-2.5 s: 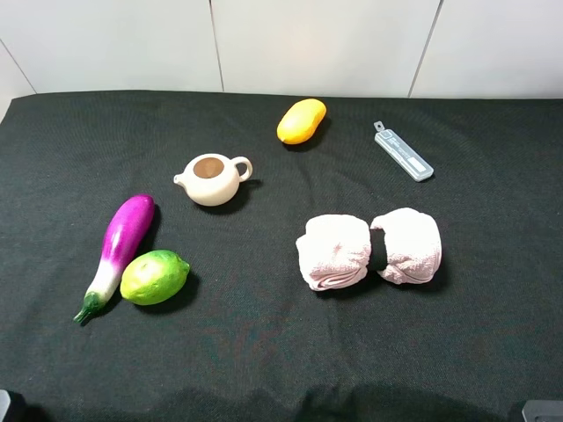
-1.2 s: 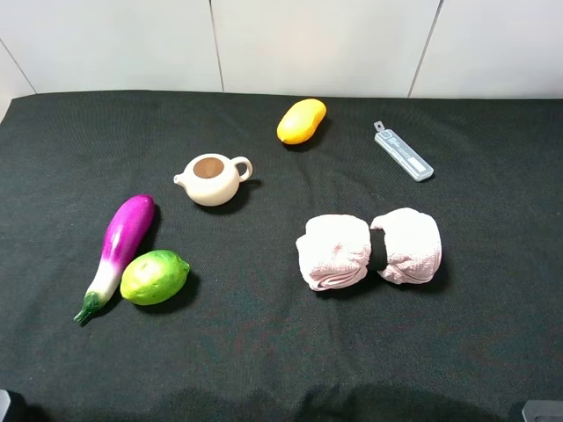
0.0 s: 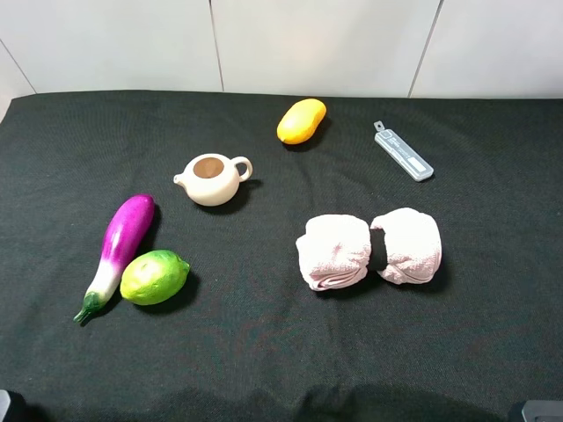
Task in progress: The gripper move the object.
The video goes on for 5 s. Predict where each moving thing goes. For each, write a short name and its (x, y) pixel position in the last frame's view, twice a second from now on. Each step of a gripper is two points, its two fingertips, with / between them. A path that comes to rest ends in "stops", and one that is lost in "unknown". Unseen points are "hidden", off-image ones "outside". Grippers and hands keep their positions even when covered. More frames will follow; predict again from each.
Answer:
black robot gripper: outside outside outside (415, 125)/(466, 105) (403, 137)/(451, 117) (391, 150)/(436, 128) (387, 161)/(430, 139) (388, 160)/(431, 138) (389, 164)/(431, 142) stops

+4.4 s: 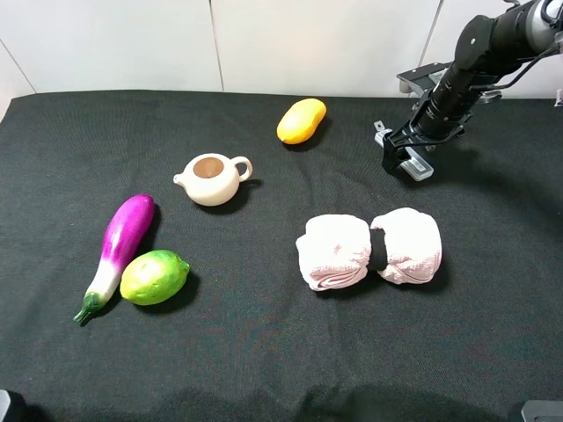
translucent plastic blade case: (404, 153) (404, 153) (404, 153) (404, 153) (405, 152) (406, 153) (408, 143) (419, 115) (411, 111) (375, 125) (351, 136)
black robot gripper: (388, 170)/(428, 149) (388, 168)/(429, 146) (388, 166)/(429, 144) (392, 166)/(425, 147) (400, 164)/(414, 151) (400, 164)/(412, 153) (402, 154)/(415, 143) (413, 127)/(426, 115) (404, 124)/(418, 111) (369, 138)/(383, 126) (345, 149)/(360, 136)

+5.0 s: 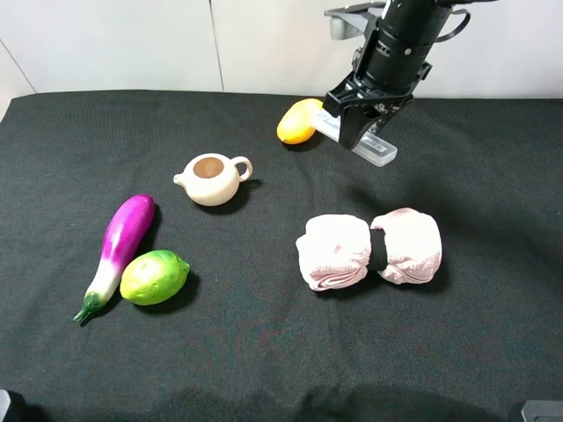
translucent plastic blade case: (352, 135) (373, 118) (359, 120) (413, 136) (467, 152) (511, 177) (522, 203) (510, 219) (502, 238) (492, 253) (486, 257)
black robot gripper: (346, 149)/(361, 135) (367, 133)/(382, 119) (353, 135)/(369, 121) (405, 152)/(424, 137) (457, 168)/(478, 154) (499, 193)/(522, 179) (510, 215)/(536, 205) (496, 231)/(524, 223) (489, 249)/(515, 243) (478, 261)/(504, 255) (472, 265)/(499, 262)

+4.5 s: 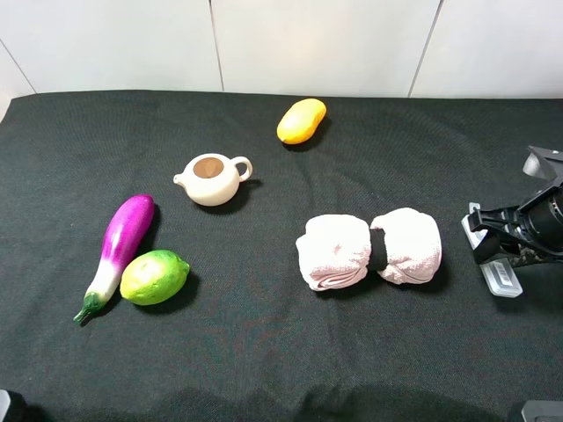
translucent plastic blade case: (492, 253) (486, 258) (480, 262) (476, 266) stops
black robot gripper: (478, 261)/(504, 256) (472, 266)/(499, 262) (466, 270)/(493, 268) (461, 273)/(489, 273) (459, 273)/(490, 273) (447, 268)/(495, 275) (441, 265)/(499, 277) (451, 250)/(514, 259) (502, 217)/(546, 225) (554, 200)/(561, 211) outside

